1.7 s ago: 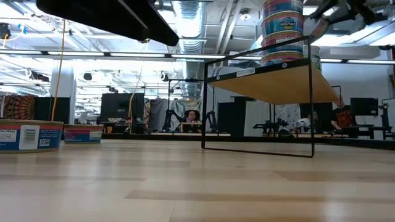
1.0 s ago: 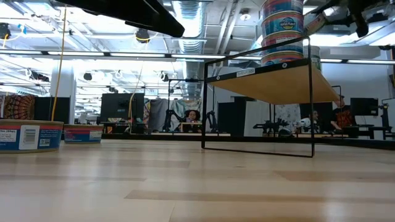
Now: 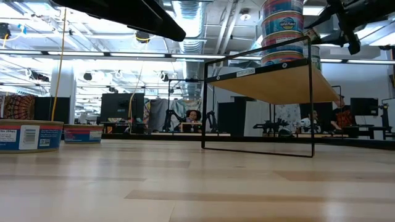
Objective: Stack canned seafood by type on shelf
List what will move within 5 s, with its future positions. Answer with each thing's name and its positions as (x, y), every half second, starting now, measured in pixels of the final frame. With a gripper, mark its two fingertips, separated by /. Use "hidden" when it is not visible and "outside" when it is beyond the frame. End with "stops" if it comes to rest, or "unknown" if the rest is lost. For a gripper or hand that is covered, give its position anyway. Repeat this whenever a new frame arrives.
blue and pink salmon can: (83, 134) (83, 134) (83, 134) (83, 134) (83, 134) (83, 134) (83, 134) (83, 134) (89, 134) (97, 135) (107, 137)
robot's left gripper: (180, 35)/(158, 27) (180, 35)/(158, 27) (180, 35)/(158, 26) (182, 33)/(161, 24) (182, 33)/(160, 23) (155, 2)/outside (105, 44)/(93, 36) (97, 89)/(96, 97) (86, 100)/(82, 110) (104, 122)/(98, 129) (121, 120)/(102, 122)
robot's right gripper: (303, 31)/(311, 46) (301, 34)/(310, 49) (306, 31)/(314, 46) (307, 29)/(314, 46) (307, 29)/(314, 46) (307, 11)/(310, 31) outside outside outside outside outside

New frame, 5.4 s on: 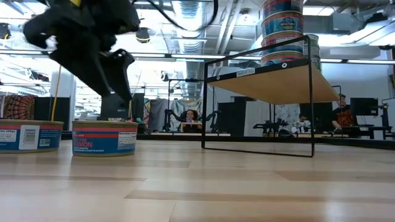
blue and pink salmon can: (105, 139) (107, 139) (108, 139) (112, 138) (113, 138) (113, 138) (114, 138) (115, 138) (120, 135) (109, 123) (134, 123)
robot's left gripper: (129, 99)/(109, 96) (130, 116)/(123, 111) (126, 127)/(123, 126) (126, 123)/(126, 123) (133, 118)/(133, 118) (132, 109)/(129, 110) (107, 125)/(79, 136) (107, 124)/(96, 134) (98, 132)/(98, 132) (85, 141)/(85, 141) (104, 70)/(103, 70)

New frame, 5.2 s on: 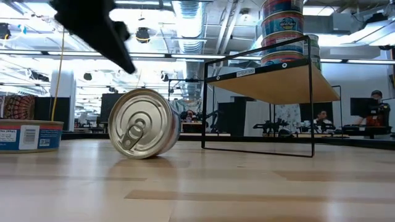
blue and pink salmon can: (144, 123) (130, 124) (115, 124) (155, 41) (201, 1) hidden hidden hidden hidden hidden hidden
robot's left gripper: (131, 70)/(125, 66) (153, 92)/(129, 80) (137, 113)/(117, 112) (170, 24)/(160, 11) outside outside outside outside outside outside outside

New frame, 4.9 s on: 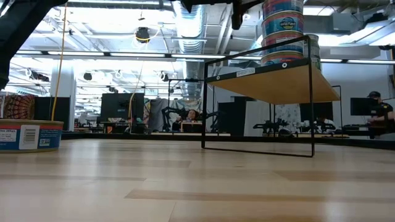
blue and pink salmon can: (28, 136) (28, 136) (28, 136) (28, 136) (28, 136) (28, 136) (28, 136) (39, 137) (67, 139) (92, 139) (108, 131)
robot's left gripper: outside outside outside outside outside (176, 18)/(168, 10) (54, 94)/(36, 91) (72, 123)/(52, 124) (125, 62)/(103, 55) (82, 100)/(45, 119) (109, 136)/(104, 142)

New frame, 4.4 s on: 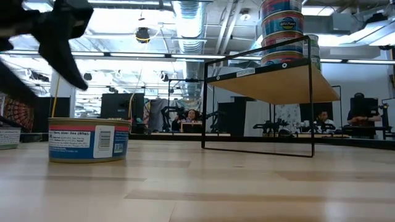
blue and pink salmon can: (89, 140) (105, 133) (121, 125) (126, 124) (127, 123) (127, 123) (126, 123) (137, 125) (145, 132) (146, 140) (160, 145)
robot's left gripper: (84, 87)/(49, 102) (104, 129)/(93, 141) (104, 140)/(104, 141) (104, 65)/(103, 65) (153, 73)/(129, 63) (145, 108)/(107, 100) (131, 106)/(107, 99) (139, 97)/(120, 91) (150, 53)/(144, 50) (141, 75)/(103, 86) (145, 122)/(96, 151)

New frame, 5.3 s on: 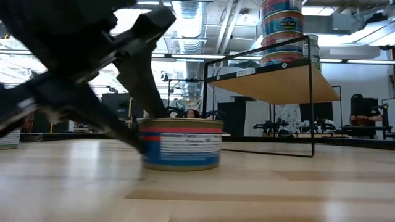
blue and pink salmon can: (181, 144) (192, 139) (171, 120) (155, 121) (140, 121) (137, 121) (144, 122) (152, 123) (154, 123) (157, 117) (219, 62)
robot's left gripper: (161, 130)/(140, 150) (162, 141)/(161, 142) (132, 163)/(132, 163) (98, 154)/(98, 155) (86, 97)/(56, 98) (92, 52)/outside (127, 67)/(174, 32) (143, 104)/(195, 85) (131, 109)/(168, 100) (142, 104)/(147, 104) (205, 64)/(193, 77)

